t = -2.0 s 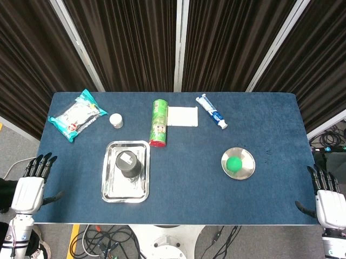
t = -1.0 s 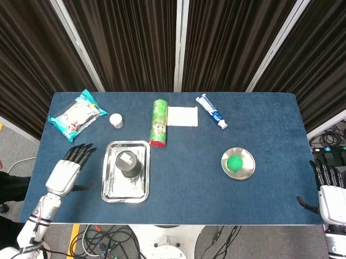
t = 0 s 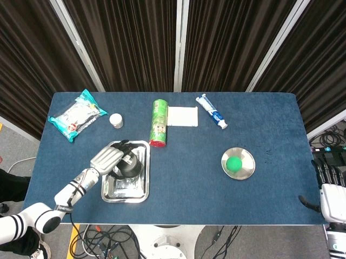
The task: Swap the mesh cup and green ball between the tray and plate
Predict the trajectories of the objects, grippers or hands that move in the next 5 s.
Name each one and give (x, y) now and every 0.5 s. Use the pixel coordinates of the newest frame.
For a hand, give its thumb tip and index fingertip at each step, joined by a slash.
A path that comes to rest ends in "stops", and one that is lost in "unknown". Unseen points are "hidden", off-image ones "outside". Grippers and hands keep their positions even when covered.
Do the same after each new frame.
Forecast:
black mesh cup: (129, 164) (131, 163) (161, 162) (181, 156) (182, 158) (186, 159) stops
left robot hand: (124, 178)/(136, 146) (128, 173)/(138, 151) (159, 174)/(172, 151) (181, 167)/(193, 146) (175, 166)/(191, 145) (158, 163)/(175, 138) (123, 162)/(131, 133) (80, 181)/(79, 148) (77, 188)/(75, 156) (76, 189)/(73, 156) (73, 188)/(71, 156)
right robot hand: (299, 196)/(311, 160) (301, 196)/(314, 160) (303, 197)/(318, 161) (308, 198)/(325, 163) (306, 198)/(322, 164) (296, 194)/(308, 159) (274, 184)/(276, 148) (243, 175)/(235, 142) (235, 175)/(225, 146) (232, 175)/(225, 153) (226, 177)/(222, 159)

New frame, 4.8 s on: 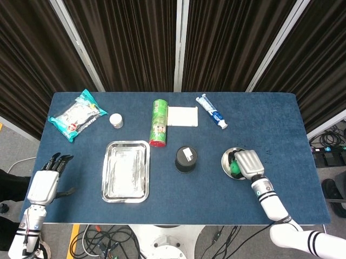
black mesh cup: (186, 159) (186, 159) (186, 159) (186, 159) (186, 159) (186, 159) (186, 159) (186, 159) (187, 158) (212, 154) (237, 159)
green ball: (238, 167) (222, 173) (203, 182) (190, 188) (185, 190) stops
left robot hand: (76, 188)/(74, 156) (70, 188)/(68, 155) (64, 188)/(61, 156) (61, 189)/(58, 156) (60, 189)/(56, 156) (59, 188)/(54, 156) (59, 188)/(55, 156) (60, 188)/(55, 156) (59, 188)/(54, 156) (60, 187)/(56, 155) (63, 186)/(60, 154)
right robot hand: (232, 174)/(229, 156) (217, 181)/(212, 163) (199, 191)/(191, 173) (187, 197)/(178, 180) (185, 199)/(173, 182) (187, 197)/(175, 179) (189, 186)/(175, 161) (188, 172)/(171, 141) (186, 170)/(174, 144) (210, 165)/(203, 142) (236, 169)/(231, 146)

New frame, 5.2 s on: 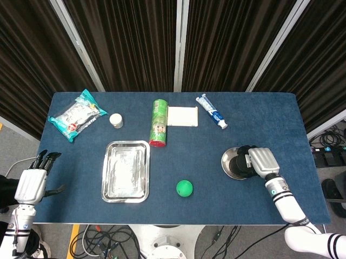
green ball: (184, 188) (184, 188) (184, 188) (184, 188) (184, 188) (184, 188) (184, 189) (178, 187) (153, 170) (133, 165) (131, 165)
left robot hand: (65, 186)/(61, 154) (69, 187)/(67, 154) (98, 193)/(103, 161) (149, 204)/(167, 175) (171, 205)/(192, 182) (176, 203)/(196, 183) (182, 200)/(195, 187) (178, 198)/(189, 184) (153, 181)/(163, 166) (132, 176)/(142, 158) (115, 178)/(123, 152)
right robot hand: (242, 174)/(237, 151) (243, 170)/(238, 137) (252, 167)/(253, 129) (268, 167)/(275, 126) (276, 168)/(286, 128) (278, 168)/(289, 129) (280, 169)/(292, 130) (281, 170)/(294, 131) (279, 168)/(290, 129) (276, 168)/(287, 129) (284, 175)/(296, 137)

